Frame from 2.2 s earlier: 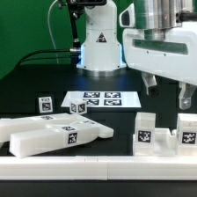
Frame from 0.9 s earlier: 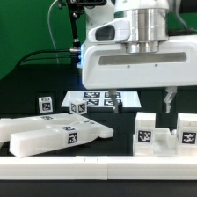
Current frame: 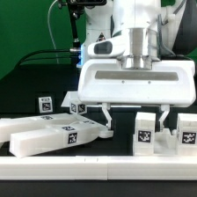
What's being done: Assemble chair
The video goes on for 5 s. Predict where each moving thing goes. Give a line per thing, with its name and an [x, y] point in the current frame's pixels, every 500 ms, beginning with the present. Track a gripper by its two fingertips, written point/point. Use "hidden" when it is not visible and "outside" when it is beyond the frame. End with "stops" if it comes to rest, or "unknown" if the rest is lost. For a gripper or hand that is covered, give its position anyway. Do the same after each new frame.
white chair seat with legs: [166, 139] [166, 139] [166, 139] [164, 137] [163, 136] [162, 123] [162, 105] [159, 102] [152, 102] [153, 109] [154, 115]
gripper: [115, 130]/[153, 131] [122, 145]/[160, 146] [127, 152]/[162, 153] [134, 152]/[138, 153] [134, 152]/[136, 152] [123, 119]/[125, 119] [132, 110]/[133, 110] [125, 97]/[127, 97] [121, 100]/[122, 100] [121, 105]/[122, 105] [118, 112]/[120, 111]

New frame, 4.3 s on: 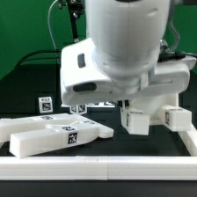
white chair seat with legs: [153, 106] [153, 113] [154, 119] [158, 124] [159, 123] stops
gripper: [121, 105]/[123, 104] [120, 106]/[121, 106] [121, 114]/[123, 114] [129, 121]/[130, 120] [124, 124]/[140, 123] [114, 127]/[148, 126] [104, 121]/[142, 119] [104, 120]/[143, 119] [78, 115]/[113, 116] [69, 115]/[103, 118] [54, 117]/[85, 121]

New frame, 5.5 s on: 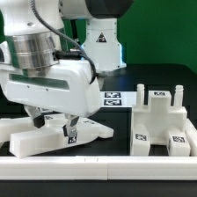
white chair backrest: [52, 131] [52, 131] [54, 132] [54, 108] [55, 89] [56, 93] [77, 67] [88, 68] [131, 71] [143, 69] [160, 72]
gripper: [40, 127]/[66, 134] [42, 140]/[69, 148] [52, 142]/[63, 146] [52, 129]/[64, 132] [64, 96]/[79, 96] [64, 100]/[80, 100] [91, 74]/[108, 73] [100, 75]/[117, 74] [140, 79]/[157, 77] [157, 75]/[173, 75] [169, 78]/[185, 78]

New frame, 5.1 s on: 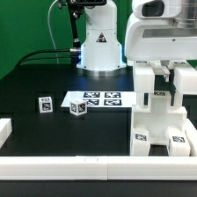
white chair seat with legs: [159, 123] [159, 123] [159, 123] [159, 123] [159, 123] [160, 123] [160, 123] [159, 123] [157, 123] [152, 126] [150, 126]
white chair backrest: [163, 73] [164, 76] [164, 76] [162, 76] [161, 76] [161, 75] [162, 78] [160, 81] [158, 86] [154, 89] [152, 90]
gripper: [173, 80]/[189, 80] [176, 84]/[192, 84] [168, 83]/[183, 83] [172, 84]/[188, 84] [172, 83]/[188, 83] [170, 83]/[186, 82] [172, 84]/[188, 84] [169, 91]/[184, 91] [169, 94]/[185, 93] [164, 95]/outside [163, 95]/outside

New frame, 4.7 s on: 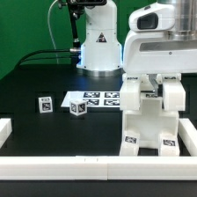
white chair backrest: [152, 90] [152, 90] [152, 90] [152, 97] [151, 103] stops
gripper: [163, 95]/outside [162, 94]/outside [159, 95]/[195, 94] [157, 96]/[195, 95] [156, 98]/[195, 97] [157, 93]/[195, 92] [149, 79]/[188, 77] [125, 77]/[162, 74] [106, 79]/[142, 74] [84, 88]/[115, 80] [83, 89]/[114, 82]

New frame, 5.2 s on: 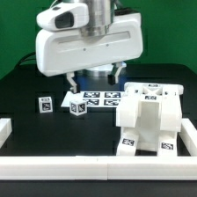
white cube nut: [78, 107] [78, 107] [78, 107] [78, 107] [78, 107] [78, 107] [78, 107] hidden hidden [68, 104] [64, 105]
gripper: [75, 92]/[104, 86] [69, 93]/[99, 86] [58, 91]/[88, 88] [52, 93]/[79, 90] [54, 94]/[81, 92] [56, 95]/[81, 96] [60, 100]/[82, 106] [66, 102]/[86, 109] [72, 104]/[80, 107] [67, 103]/[77, 103] [62, 104]/[73, 104]

